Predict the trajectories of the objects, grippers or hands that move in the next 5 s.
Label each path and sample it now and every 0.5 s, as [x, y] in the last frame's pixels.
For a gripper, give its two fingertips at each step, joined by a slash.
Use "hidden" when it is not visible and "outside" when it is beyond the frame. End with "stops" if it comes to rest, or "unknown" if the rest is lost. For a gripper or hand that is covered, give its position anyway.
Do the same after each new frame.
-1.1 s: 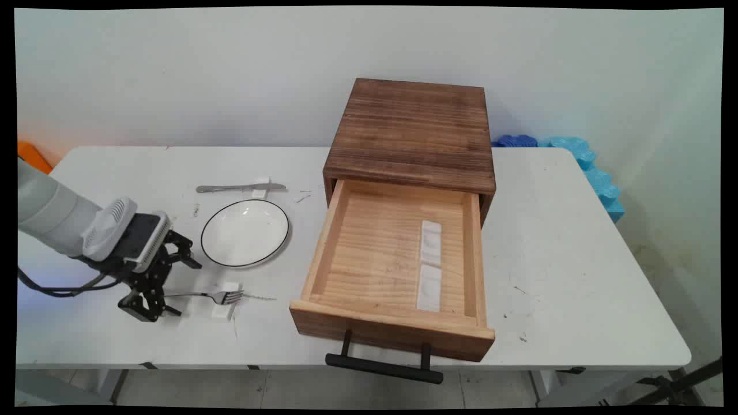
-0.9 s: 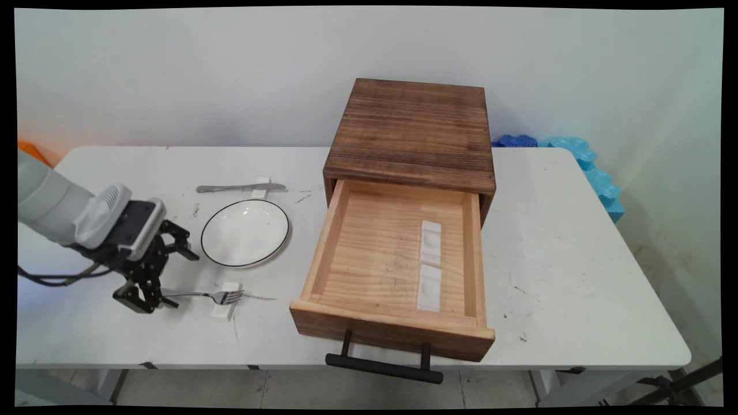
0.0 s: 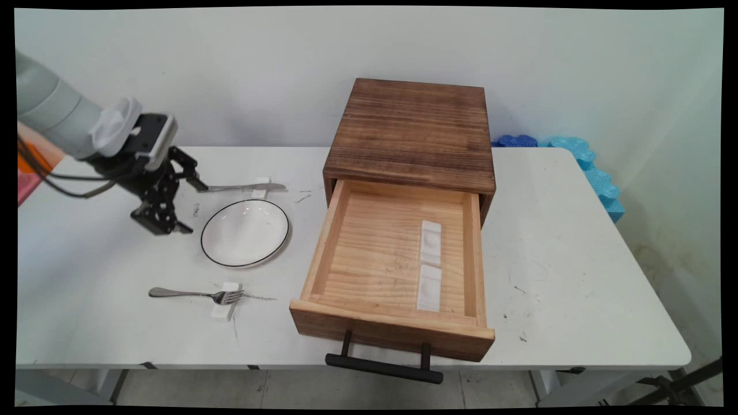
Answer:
silver table knife: [241, 187] [241, 187] [241, 187] [241, 187] [241, 187] [241, 187] [241, 187] [240, 188] [239, 189] [235, 180] [233, 172]
black robot gripper: [191, 232]/[208, 189] [204, 198]/[216, 160] [213, 185]/[223, 150] [221, 186]/[229, 153] [228, 189]/[235, 158] [234, 192]/[240, 165] [239, 194]/[242, 175] [239, 191]/[241, 185] [238, 191]/[239, 188] [234, 184]/[235, 179] [232, 175]/[233, 171]

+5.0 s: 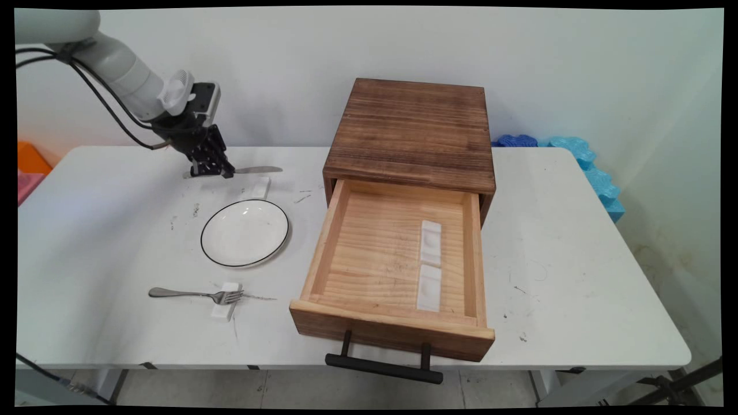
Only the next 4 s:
silver table knife: [233, 172] [267, 172] [301, 173] [337, 174] [380, 186] [401, 200] [407, 213] [409, 228] [407, 243]
black robot gripper: [232, 175]/[233, 171] [264, 176]/[266, 171] [297, 176]/[298, 171] [331, 177]/[332, 171] [375, 189]/[376, 183] [396, 203]/[397, 197] [402, 216]/[403, 211] [404, 232]/[405, 226] [406, 248]/[408, 241]

